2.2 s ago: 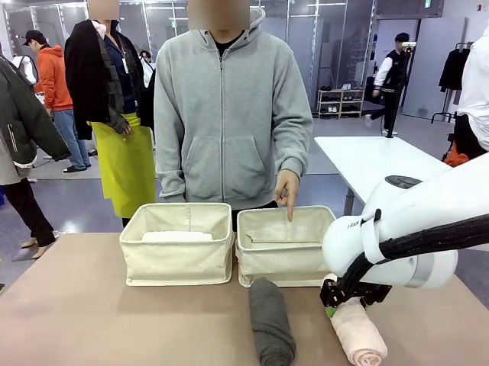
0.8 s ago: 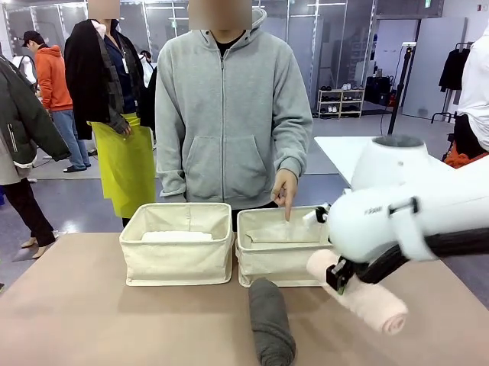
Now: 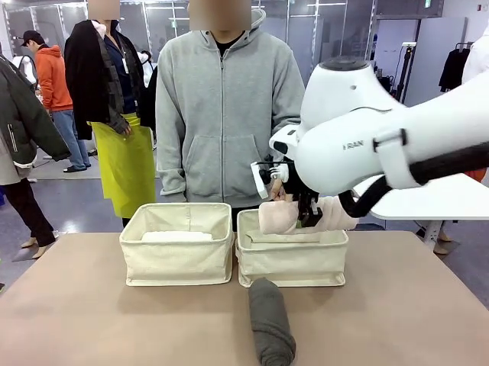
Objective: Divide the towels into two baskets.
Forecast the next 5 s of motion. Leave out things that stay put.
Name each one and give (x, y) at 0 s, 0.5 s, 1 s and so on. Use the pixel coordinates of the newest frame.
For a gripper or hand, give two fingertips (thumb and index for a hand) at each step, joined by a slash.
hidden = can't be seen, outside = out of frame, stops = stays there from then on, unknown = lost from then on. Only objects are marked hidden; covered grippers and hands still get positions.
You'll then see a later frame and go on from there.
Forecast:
rolled pink towel: (308, 216) (305, 217) (301, 210) (291, 219) (286, 228) (283, 237) stops
robot's right gripper: (296, 214)/(299, 226) (292, 216)/(296, 227) (289, 209)/(293, 219) (279, 211)/(285, 228) (276, 212)/(283, 231) (276, 211)/(283, 231) (276, 211)/(283, 231) (281, 214)/(287, 233) (331, 234)/(333, 252) (390, 240)/(395, 247) (473, 262)/outside

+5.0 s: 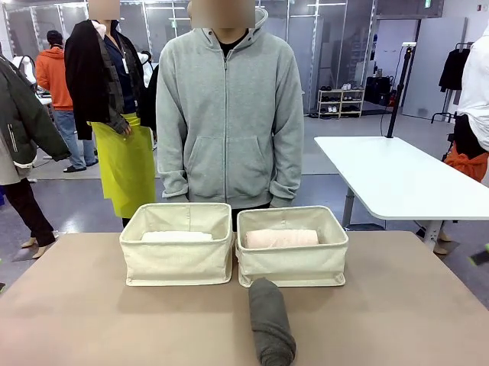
human hand on the left: outside outside (195, 183)/(194, 194) (186, 193)/(179, 210) (189, 194)/(180, 214) (188, 196)/(180, 216) (180, 197)/(174, 218) stops
robot's right gripper: (473, 262)/outside outside outside outside outside (418, 284)/(414, 264) (355, 286)/(339, 268) (327, 294)/(304, 280) (306, 307)/(277, 296) (290, 318)/(260, 309) (277, 330)/(247, 323)

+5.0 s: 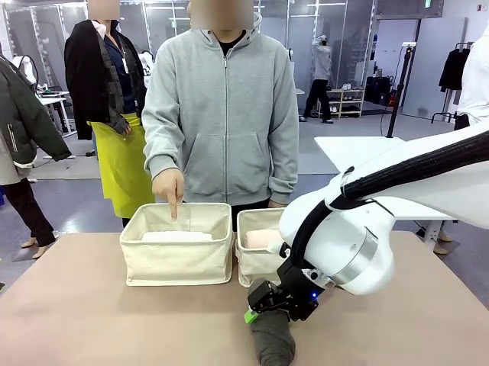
rolled dark gray towel: (271, 323) (269, 323) (272, 318) (283, 305) (294, 292) (288, 274) (258, 248) (228, 222) (197, 217) (185, 221) (187, 228)
robot's right gripper: (277, 330)/(247, 323) (267, 330)/(251, 327) (270, 324)/(256, 323) (291, 297)/(278, 303) (298, 287)/(299, 302) (300, 286)/(303, 302) (296, 276)/(299, 291) (237, 220)/(240, 232) (193, 214)/(193, 226) (185, 214)/(184, 232) (183, 209)/(182, 231)

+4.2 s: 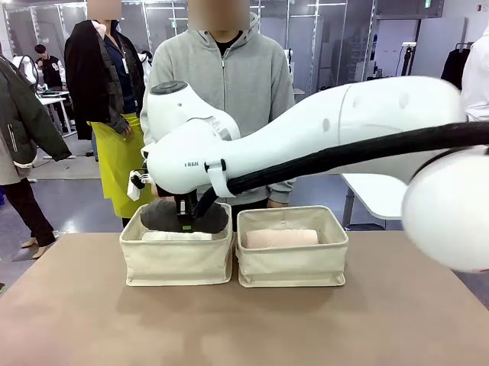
rolled dark gray towel: (184, 217) (186, 224) (187, 231) stops
robot's right gripper: (187, 216)/(186, 227) (185, 211)/(183, 232) (184, 206)/(182, 231) (184, 206)/(182, 231) (184, 206)/(182, 231) (184, 206)/(182, 231) (194, 204)/(189, 228) (250, 218)/(236, 236) (302, 211)/(298, 202) (398, 254)/(397, 231) outside

